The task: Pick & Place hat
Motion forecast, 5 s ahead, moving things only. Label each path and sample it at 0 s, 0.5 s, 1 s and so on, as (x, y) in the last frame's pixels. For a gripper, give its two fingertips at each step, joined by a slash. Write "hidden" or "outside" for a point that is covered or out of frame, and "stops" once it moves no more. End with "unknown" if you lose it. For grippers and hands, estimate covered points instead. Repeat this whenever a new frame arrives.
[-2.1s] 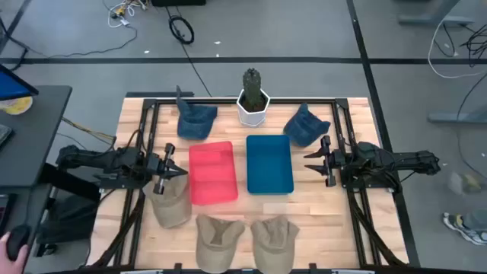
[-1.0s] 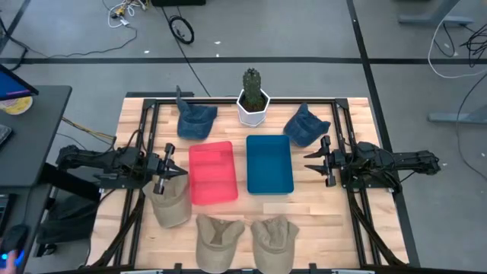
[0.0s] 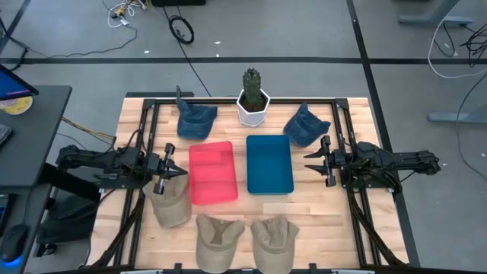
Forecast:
robot's right gripper: (305, 166)/(304, 158) (305, 166)/(304, 158) (305, 166)/(304, 158) (305, 166)/(304, 158) (305, 166)/(304, 158) (305, 166)/(304, 158) (305, 166)/(304, 158) (309, 161)/(308, 152) (321, 155)/(319, 146) (344, 146)/(343, 136) (380, 135)/(378, 125)

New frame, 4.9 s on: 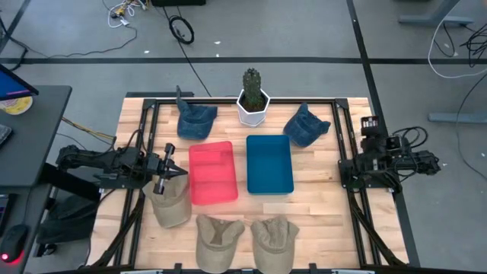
robot's right gripper: (372, 138)/(371, 128) (393, 124)/(391, 113) (379, 112)/(377, 100) (353, 115)/(349, 102) (337, 79)/(343, 71) (332, 82)/(340, 76) (322, 95)/(329, 90) (311, 109)/(320, 100) (305, 121)/(315, 113) (301, 130)/(309, 123) (299, 129)/(307, 122)

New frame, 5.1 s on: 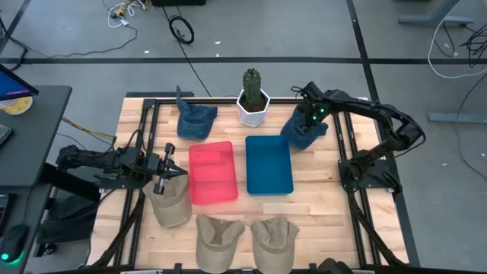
blue denim cap: (303, 129) (301, 128) (308, 119) (287, 133) (277, 154) (269, 171) stops
robot's left gripper: (188, 173)/(188, 173) (188, 173)/(188, 173) (188, 173)/(188, 173) (188, 173)/(188, 173) (188, 173)/(188, 173) (188, 173)/(188, 173) (188, 173)/(188, 173) (188, 173)/(188, 173) (186, 171)/(186, 171) (185, 170)/(185, 170) (183, 140)/(183, 140)
robot's right gripper: (298, 132)/(305, 125) (298, 132)/(300, 130) (305, 121)/(305, 121) (290, 138)/(290, 138) (274, 167)/(274, 167) (270, 177)/(270, 177) (269, 178)/(268, 172) (268, 174)/(267, 163) (263, 163)/(262, 152) (276, 155)/(275, 142) (284, 134)/(286, 122)

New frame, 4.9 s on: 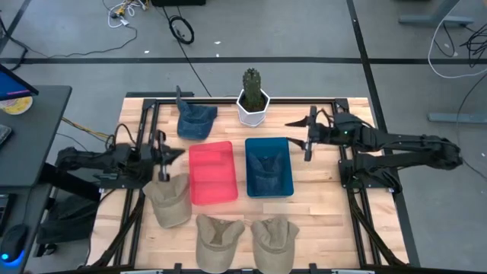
blue denim cap: (196, 120) (196, 120) (196, 120) (196, 120) (196, 120) (196, 121) (195, 120) (193, 110) (196, 118) (203, 139) (209, 150)
robot's left gripper: (185, 148)/(185, 148) (183, 123)/(183, 123) (190, 110)/(194, 119) (191, 115)/(192, 127) (187, 109)/(189, 121) (190, 114)/(191, 125) (190, 121)/(190, 121) (187, 112)/(187, 112) (192, 112)/(192, 112) (200, 134)/(200, 134) (204, 147)/(204, 147)
robot's right gripper: (284, 137)/(285, 125) (285, 129)/(288, 117) (285, 129)/(288, 117) (285, 129)/(288, 117) (285, 129)/(288, 117) (285, 129)/(288, 117) (285, 129)/(288, 117) (285, 129)/(288, 117) (285, 129)/(288, 118) (284, 132)/(287, 122) (271, 135)/(273, 125)

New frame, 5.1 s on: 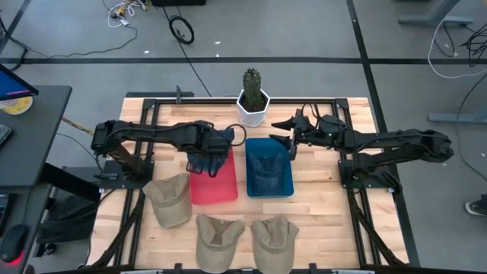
blue denim cap: (210, 151) (215, 151) (227, 151) (228, 151) (230, 151) (231, 151) (231, 151) (232, 150) (235, 149) (247, 151) (255, 158)
robot's left gripper: (204, 147)/(204, 147) (210, 148)/(210, 149) (219, 147)/(219, 147) (221, 146)/(221, 146) (221, 146)/(221, 146) (222, 146)/(222, 146) (225, 146)/(225, 146) (226, 145)/(226, 146) (225, 143)/(224, 149) (216, 137)/(216, 147) (216, 143)/(215, 152)
robot's right gripper: (270, 135)/(272, 125) (265, 146)/(266, 135) (259, 147)/(260, 133) (244, 154)/(246, 140) (233, 155)/(234, 142) (230, 154)/(231, 141) (230, 155)/(231, 143) (231, 147)/(231, 147) (234, 147)/(234, 147) (247, 153)/(247, 153) (266, 170)/(266, 169)

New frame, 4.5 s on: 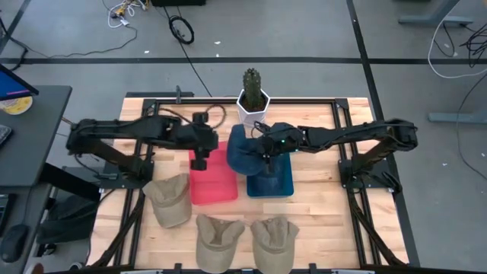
blue denim cap: (247, 151) (255, 158) (264, 166) (268, 170) stops
robot's left gripper: (216, 137)/(216, 147) (216, 143)/(215, 152) (215, 150)/(214, 159) (210, 150)/(210, 159) (202, 152)/(202, 161) (198, 154)/(198, 162) stops
robot's right gripper: (247, 153)/(247, 153) (266, 170)/(266, 169) (271, 173)/(271, 172) (269, 178)/(269, 178) (268, 177)/(267, 175) (272, 179)/(269, 169) (285, 190)/(279, 178) (293, 203)/(287, 190) (296, 226)/(291, 213) (290, 248)/(286, 234) (284, 252)/(280, 239)

